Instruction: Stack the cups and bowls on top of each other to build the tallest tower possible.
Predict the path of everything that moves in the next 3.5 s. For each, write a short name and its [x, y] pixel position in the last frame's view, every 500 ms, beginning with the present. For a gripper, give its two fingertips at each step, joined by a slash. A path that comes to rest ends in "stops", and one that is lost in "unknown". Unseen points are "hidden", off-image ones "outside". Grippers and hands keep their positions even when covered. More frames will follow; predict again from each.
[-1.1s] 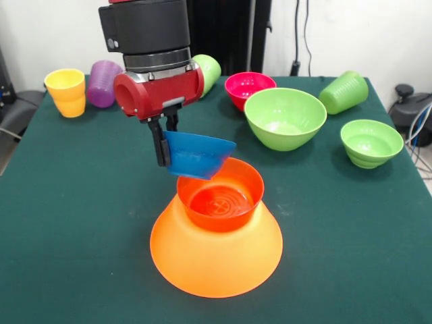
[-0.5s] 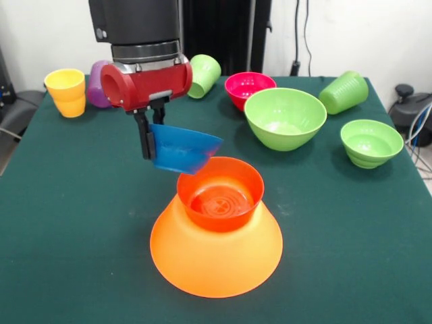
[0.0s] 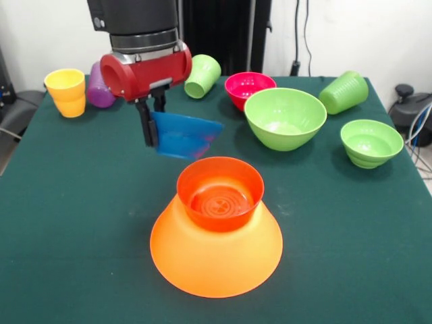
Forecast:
blue bowl: [186, 135] [190, 109] [195, 83] [205, 66] [198, 49] [192, 47] [190, 41] [183, 32]
gripper: [163, 139]/[163, 139] [168, 114]/[168, 114] [178, 92]/[178, 92] [188, 78]/[188, 78] [182, 63]/[182, 63] [177, 63]/[177, 63] [174, 56]/[174, 56] [167, 47]/[167, 47]

